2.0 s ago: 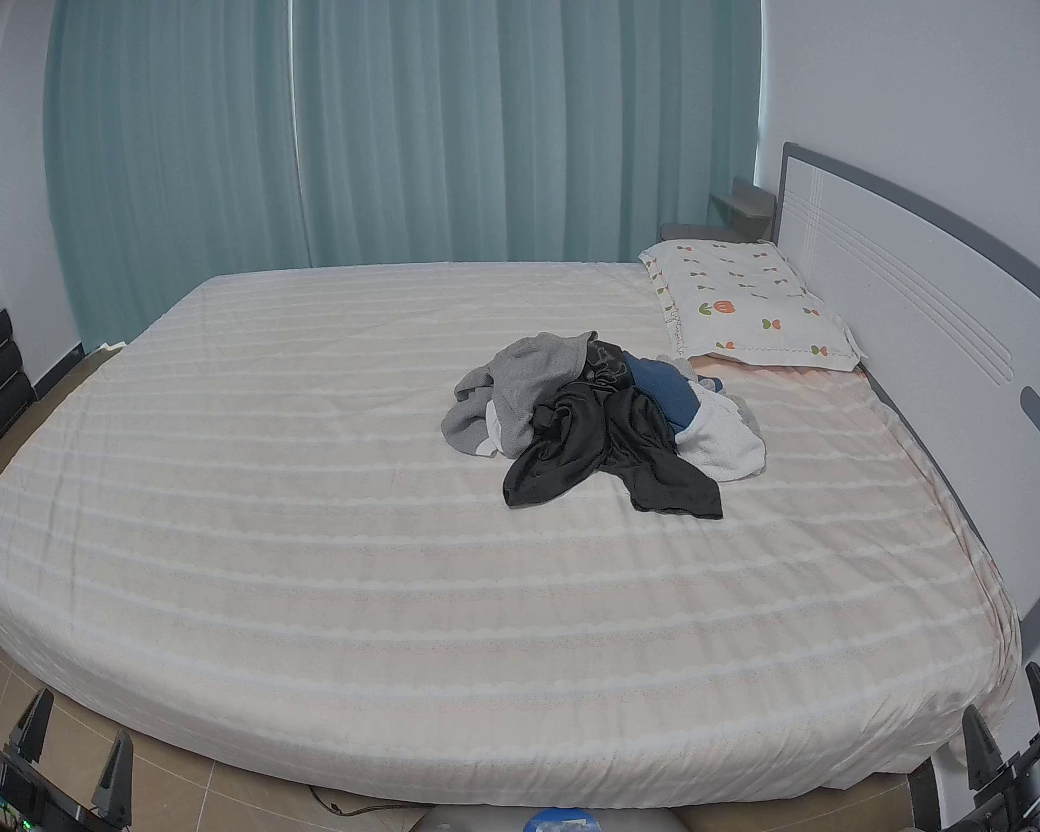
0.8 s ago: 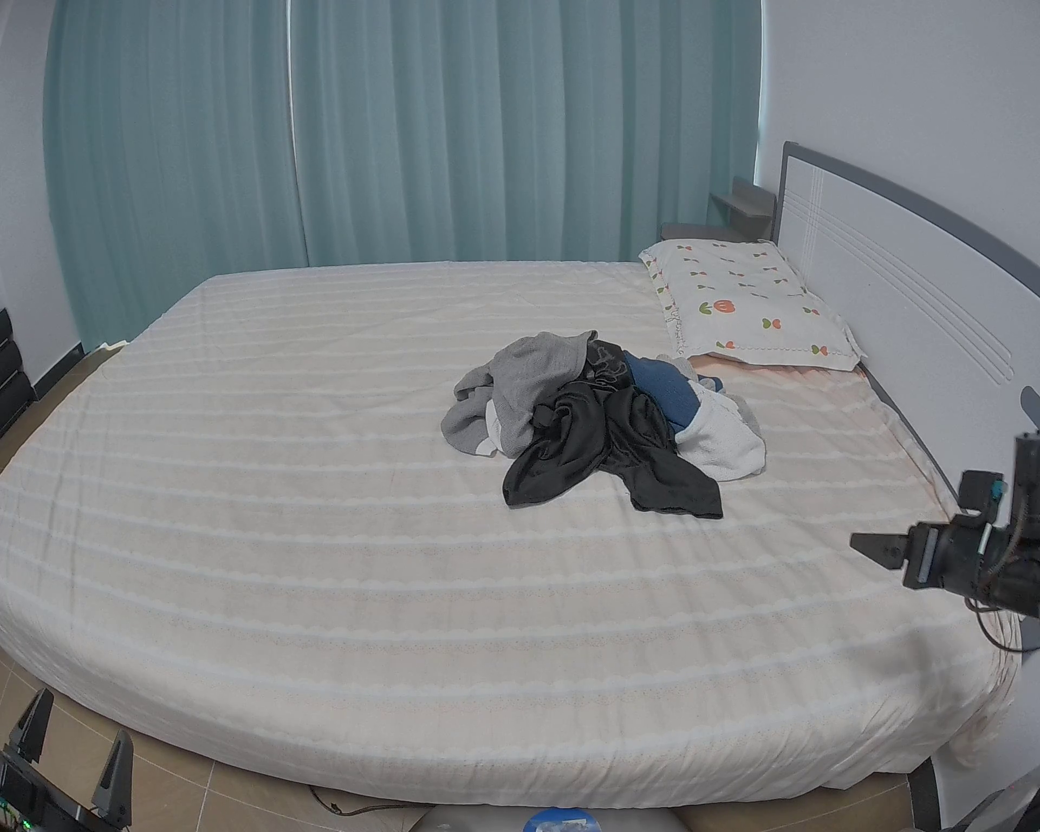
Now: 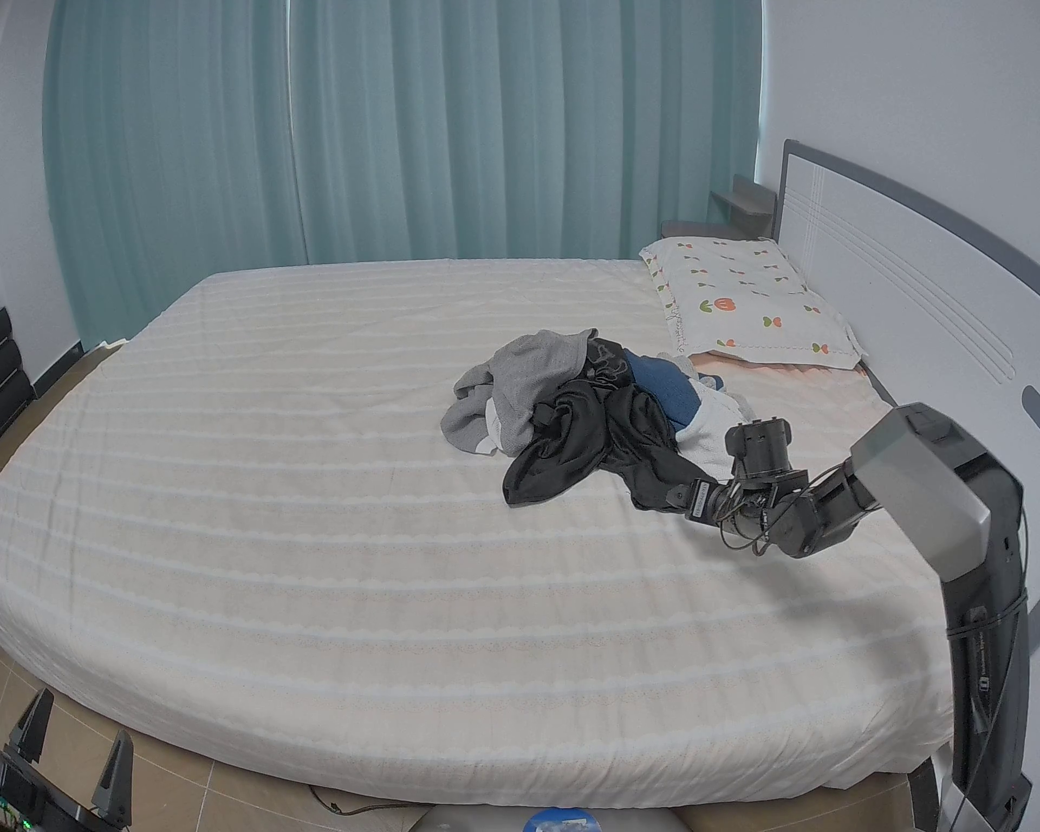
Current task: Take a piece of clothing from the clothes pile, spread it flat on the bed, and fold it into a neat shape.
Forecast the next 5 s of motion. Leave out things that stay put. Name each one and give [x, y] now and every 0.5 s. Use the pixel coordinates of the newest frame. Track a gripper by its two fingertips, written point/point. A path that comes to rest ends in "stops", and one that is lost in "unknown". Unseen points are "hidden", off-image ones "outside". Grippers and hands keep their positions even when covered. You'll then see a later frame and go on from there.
black T-shirt: [608, 449] [608, 449] [608, 449] [608, 452] [618, 471] [650, 505] [658, 505] [666, 505] [674, 504] [687, 503] [706, 502]
robot's left gripper: [51, 693]/[125, 734] [52, 693]/[125, 734] [51, 693]/[125, 734] [51, 693]/[125, 734] [51, 693]/[125, 734] [52, 693]/[126, 735] [51, 693]/[124, 733] outside/[56, 671] [29, 542]/[96, 560] [159, 490]/[241, 500] [269, 494]/[354, 500]
robot's right gripper: [672, 489]/[731, 506] [665, 484]/[722, 502] [690, 493]/[694, 494] [698, 515]/[702, 517] [759, 533]/[763, 535] [832, 536]/[835, 537] [850, 519]/[853, 521] [854, 509]/[857, 511] [856, 481]/[859, 482] [862, 448]/[865, 450] [868, 416]/[871, 418]

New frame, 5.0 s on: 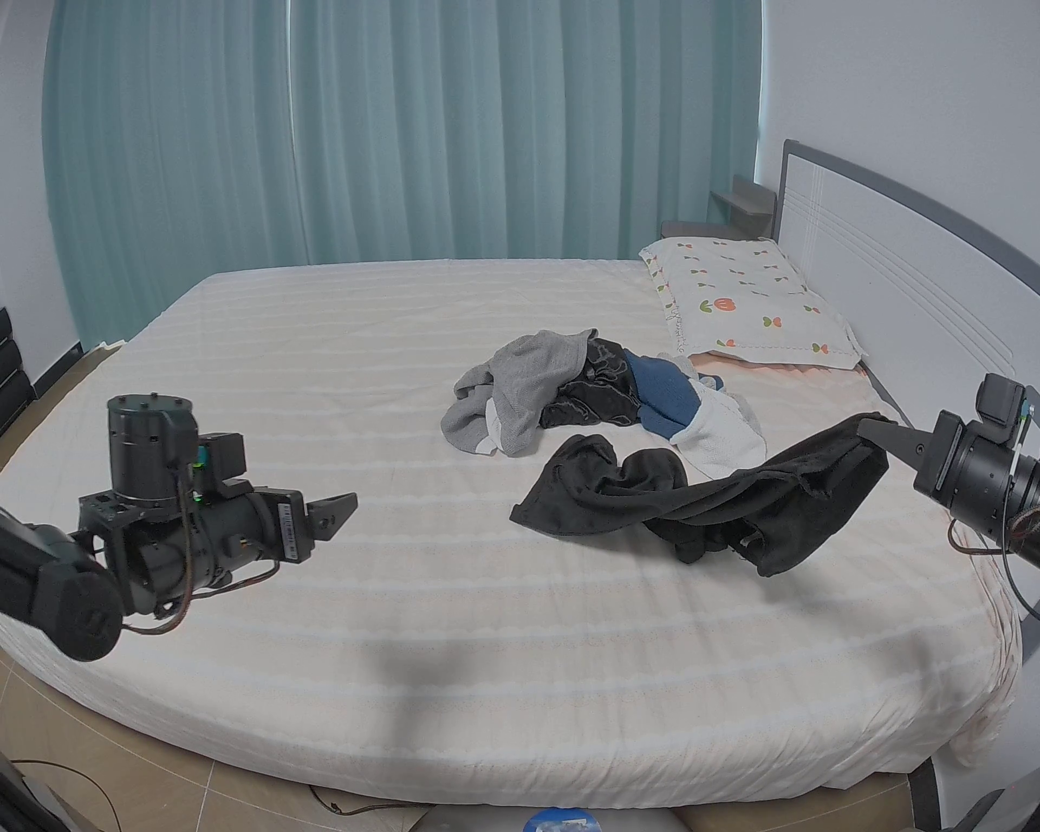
black T-shirt: [707, 502] [723, 496] [739, 485] [745, 475] [747, 464] [747, 455] [746, 457] [742, 482] [728, 447] [714, 413] [707, 399]
robot's left gripper: [275, 493]/[360, 499] [403, 503]/[491, 513] [503, 530]/[586, 545] [524, 545]/[600, 550] [534, 549]/[604, 546] [537, 549]/[604, 543] [574, 546]/[577, 545] [541, 537]/[545, 536] [544, 494]/[548, 492] [549, 517]/[614, 510] [555, 508]/[642, 500]
robot's right gripper: [868, 415]/[871, 418] [872, 376]/[875, 378] [863, 327]/[865, 331] [855, 287]/[858, 291] [845, 269]/[848, 273] [842, 240]/[844, 244] [843, 245]/[846, 250] [842, 299]/[844, 304] [841, 217]/[842, 222] [791, 127]/[792, 134] [774, 67]/[776, 74]

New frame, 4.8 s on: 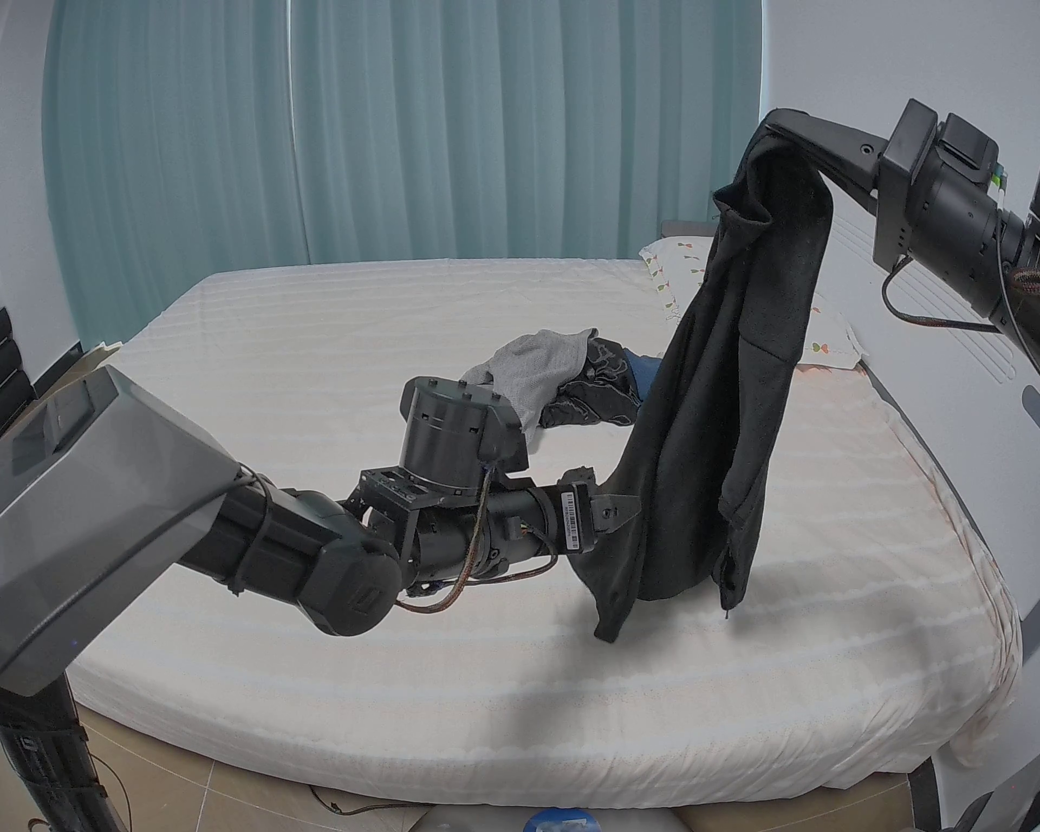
black T-shirt: [710, 406] [704, 390] [682, 372] [672, 412] [641, 461] [612, 492] [585, 518] [582, 556] [572, 553] [578, 553] [584, 554]
robot's left gripper: [546, 509]/[633, 501] [566, 518]/[653, 512] [607, 517]/[638, 511] [572, 496]/[576, 495] [472, 428]/[476, 425] [398, 348]/[402, 345] [415, 445]/[419, 442] [423, 498]/[427, 495] [418, 512]/[422, 509] [414, 507]/[417, 504] [410, 504]/[414, 501]
robot's right gripper: [779, 102]/[781, 109] [749, 55]/[751, 62] outside [762, 86]/[764, 92] [758, 201]/[761, 206] [783, 182]/[785, 187] [752, 364]/[755, 368] [726, 437]/[728, 440] [701, 471]/[704, 474] [693, 478]/[696, 481] [694, 476]/[697, 479]

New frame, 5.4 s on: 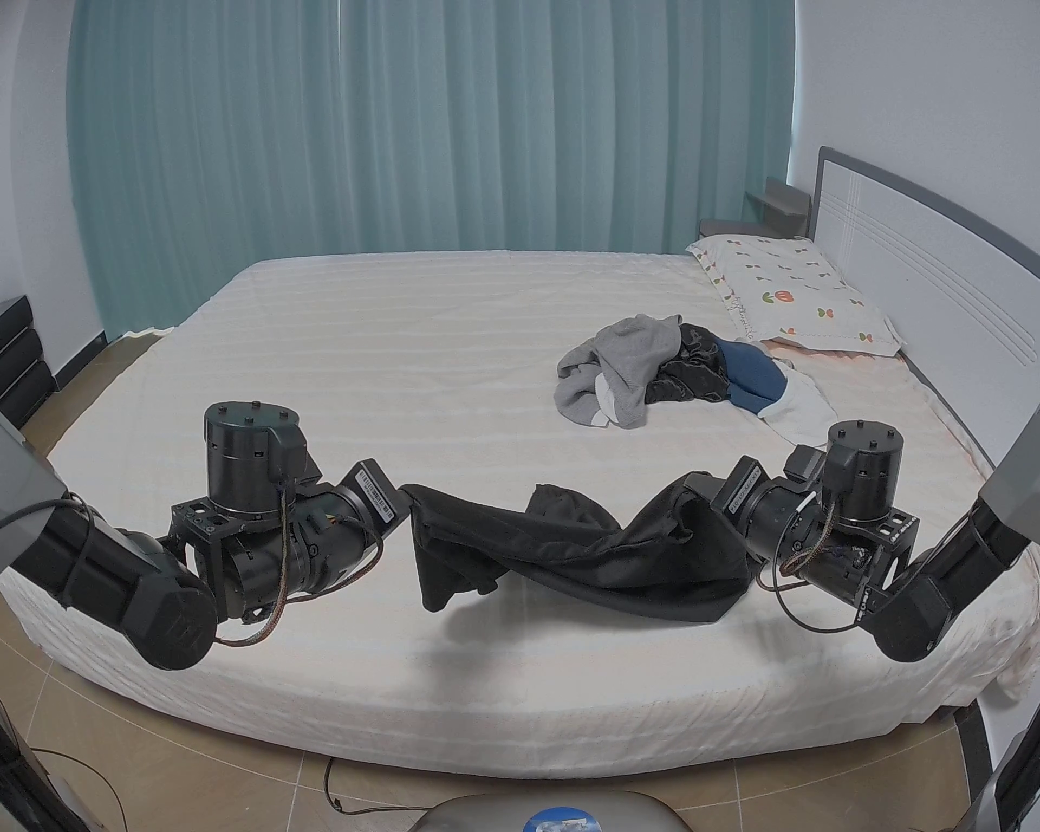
black T-shirt: [588, 554] [603, 561] [618, 567] [621, 575] [630, 569] [627, 557] [628, 548] [635, 519] [638, 480] [627, 485] [617, 490]
robot's left gripper: [410, 502]/[413, 499] [409, 501]/[412, 498] [409, 503]/[412, 499] [410, 505]/[413, 502] [410, 505]/[413, 502] [403, 495]/[406, 492] [412, 494]/[415, 491] [401, 491]/[405, 488] [367, 365]/[371, 361] [380, 307]/[384, 302] [413, 354]/[417, 350]
robot's right gripper: [694, 472]/[697, 475] [692, 472]/[695, 475] [683, 478]/[687, 482] [686, 477]/[689, 480] [701, 454]/[704, 458] [715, 437]/[717, 441] [754, 434]/[756, 438] [828, 390]/[830, 395] [921, 129]/[922, 136] [856, 90]/[858, 96] [783, 158]/[786, 163]

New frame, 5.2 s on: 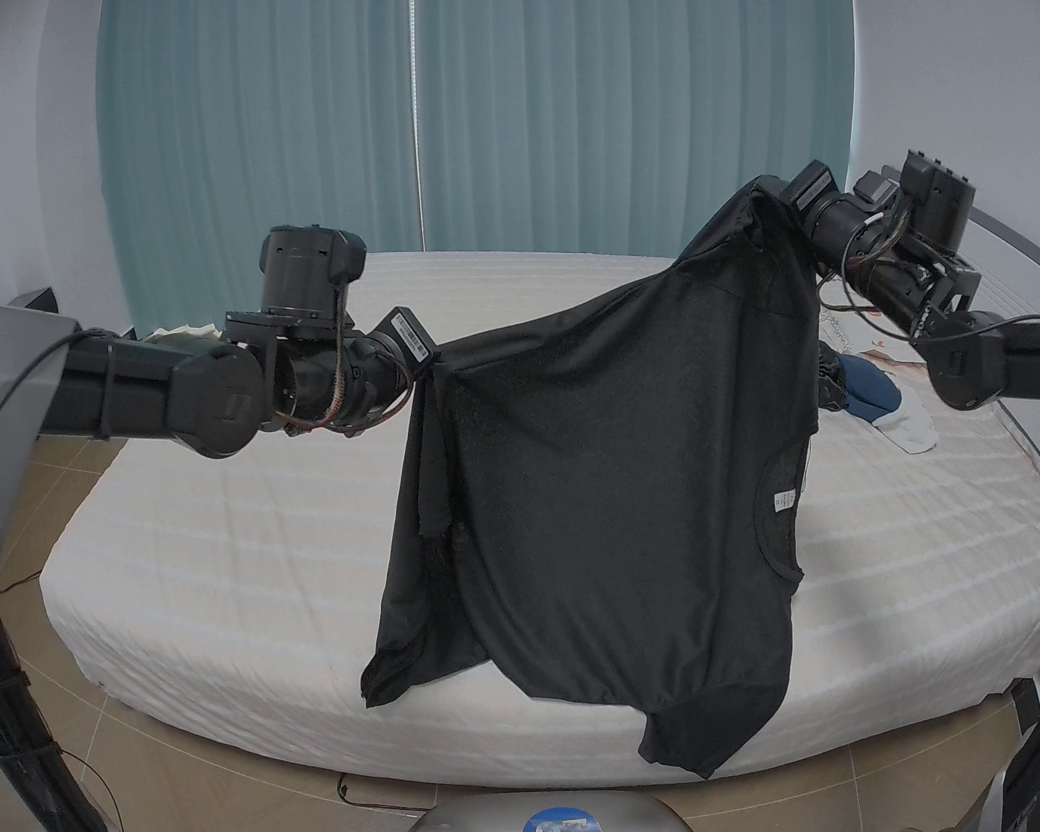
black T-shirt: [613, 492] [611, 561] [609, 597] [608, 619] [608, 619] [608, 619] [608, 619] [607, 619] [600, 619] [591, 619] [581, 619]
robot's left gripper: [425, 379]/[428, 376] [440, 440]/[444, 437] [425, 506]/[476, 463] [387, 543]/[441, 496] [388, 588]/[436, 530] [395, 614]/[446, 555] [412, 672]/[475, 623] [405, 670]/[467, 623] [396, 636]/[399, 633] [330, 614]/[333, 612] [290, 598]/[293, 596]
robot's right gripper: [760, 187]/[763, 192] [717, 294]/[720, 297] [672, 379]/[716, 419] [715, 431]/[754, 479] [728, 462]/[767, 510] [720, 527]/[760, 577] [717, 547]/[757, 595] [718, 549]/[758, 597] [719, 545]/[759, 593] [717, 550]/[759, 597] [727, 584]/[777, 616]

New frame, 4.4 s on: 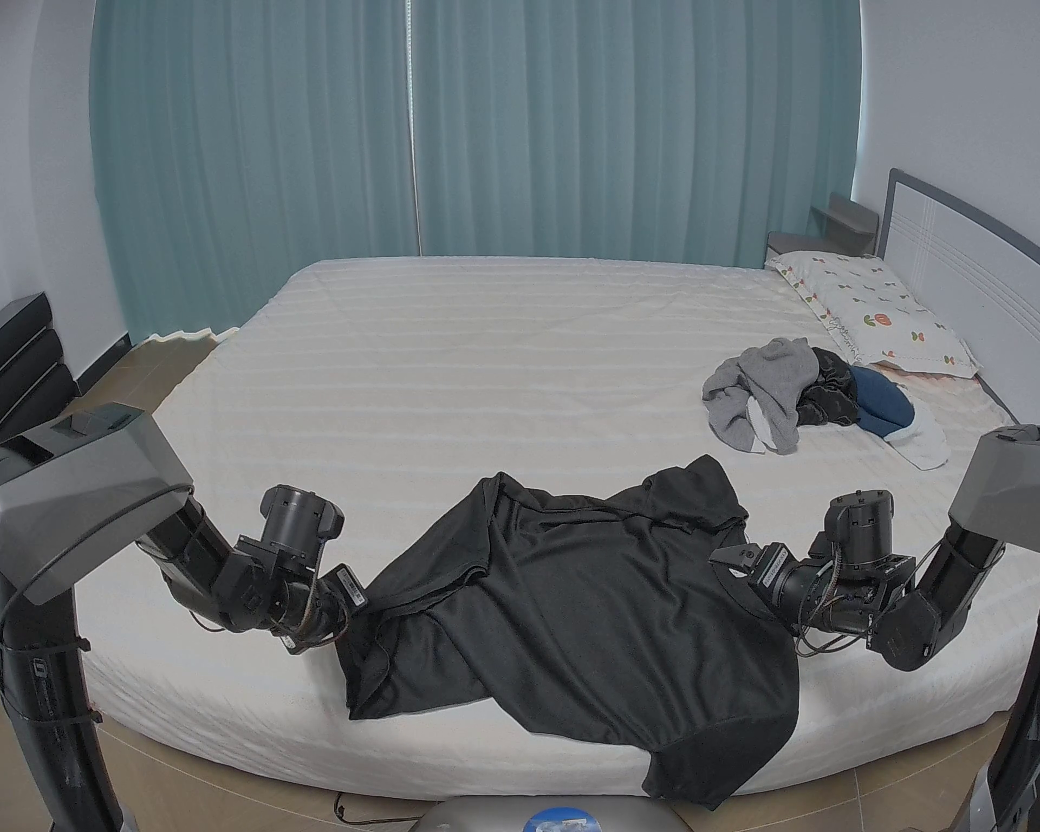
black T-shirt: [593, 619] [582, 619] [576, 619] [572, 619] [580, 617] [591, 614] stops
robot's left gripper: [341, 615]/[344, 613] [294, 603]/[297, 600] [270, 606]/[273, 604] [270, 621]/[273, 620] [270, 631]/[273, 629] [276, 639]/[283, 637] [265, 618]/[328, 582] [373, 631]/[436, 582] [423, 643]/[482, 589] [441, 611]/[446, 606] [407, 558]/[410, 555]
robot's right gripper: [717, 550]/[758, 597] [724, 576]/[773, 610] [743, 630]/[797, 645] [750, 657]/[788, 665] [802, 638]/[805, 639] [816, 619]/[821, 620] [788, 599]/[840, 616] [792, 568]/[841, 592] [795, 540]/[840, 572] stops

